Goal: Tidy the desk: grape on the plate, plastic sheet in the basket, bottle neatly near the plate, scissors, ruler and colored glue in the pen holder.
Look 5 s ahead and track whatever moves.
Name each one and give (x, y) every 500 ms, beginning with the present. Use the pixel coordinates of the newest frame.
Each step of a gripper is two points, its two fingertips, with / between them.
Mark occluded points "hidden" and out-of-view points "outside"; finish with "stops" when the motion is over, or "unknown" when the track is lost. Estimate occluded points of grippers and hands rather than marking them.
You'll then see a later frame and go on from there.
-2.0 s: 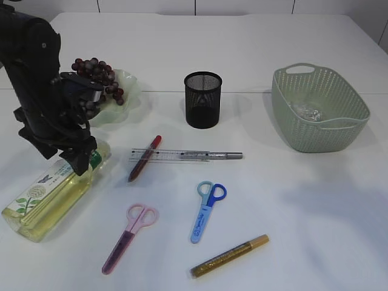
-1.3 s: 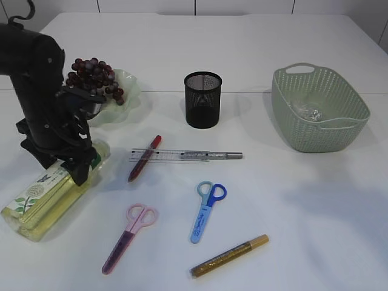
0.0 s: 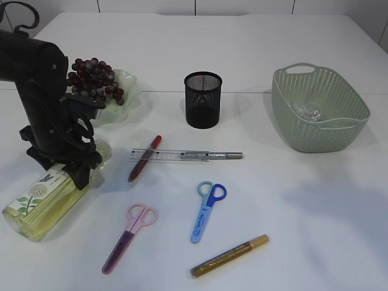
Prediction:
bottle of yellow tea: (56, 192) (53, 197) (45, 209) (32, 172) (28, 146) (19, 115) (14, 96) (33, 106) (57, 114) (60, 117) (57, 118)
robot's left gripper: (61, 175)/(83, 185) (60, 182)/(79, 190) (51, 192)/(72, 196) (31, 160)/(55, 161) (14, 120)/(39, 120) (13, 106)/(37, 104) outside/(10, 66) (27, 103)/(51, 105) (54, 110)/(75, 112) (55, 109)/(76, 111) (51, 109)/(75, 110)

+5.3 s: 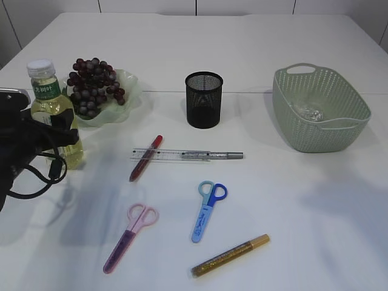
robot's left gripper: (47, 111)/(75, 113) (49, 118)/(77, 120) (40, 120)/(69, 121) (38, 120)/(68, 121) (35, 112)/(69, 113) (31, 103)/(65, 104) (24, 96)/(59, 96) (14, 73)/(51, 73) (1, 54)/(40, 52) outside/(12, 30) outside

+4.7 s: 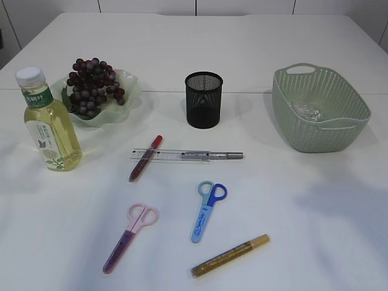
robot's left gripper: outside outside outside outside/(21, 117) (69, 178)/(97, 191) (105, 207)/(128, 215) (108, 228)/(131, 235) (118, 227)/(140, 234) (121, 225)/(140, 231) (119, 229)/(138, 235) (118, 228)/(139, 234)

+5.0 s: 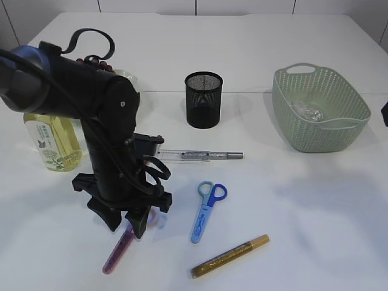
robot's left gripper: (118, 228)/(139, 234) (118, 233)/(138, 239) (118, 233)/(139, 239) (116, 231)/(137, 238) (118, 232)/(138, 239) (118, 235)/(138, 243) (119, 237)/(138, 244) (122, 236)/(138, 242) (125, 237)/(137, 242) stops

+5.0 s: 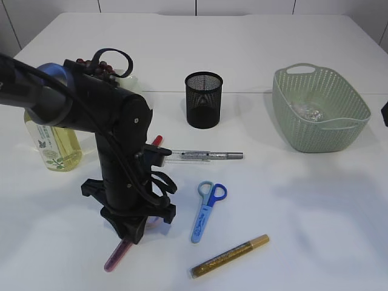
pink scissors: (132, 234) (132, 234) (132, 234) (132, 234) (128, 235) (132, 224) (132, 223) (132, 222) (144, 199) (158, 169) (181, 120)
robot's left gripper: (127, 236)/(135, 239) (127, 235)/(135, 239) (126, 236)/(135, 239) (126, 235)/(135, 239) (123, 238)/(132, 241) (124, 225)/(133, 228) (124, 224)/(133, 227) (124, 224)/(133, 227) (138, 202)/(146, 204) (151, 175)/(160, 177) (177, 126)/(186, 128)

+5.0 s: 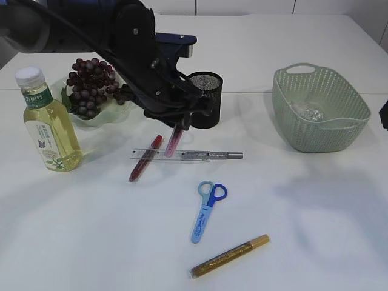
pink scissors: (181, 120) (206, 69) (220, 21) (210, 13) (203, 22) (201, 33) (202, 46) (202, 61) (202, 82) (202, 100) (202, 100)
robot's left gripper: (177, 126)/(186, 128) (201, 77)/(209, 79) (217, 24)/(225, 25) (210, 14)/(218, 15) (204, 29)/(211, 29) (204, 40)/(211, 40) (205, 49)/(212, 49) (203, 57)/(210, 57) (201, 61)/(210, 62) (199, 62)/(211, 63) (184, 52)/(197, 53)
robot's right gripper: (386, 122)/outside outside outside outside outside outside stops

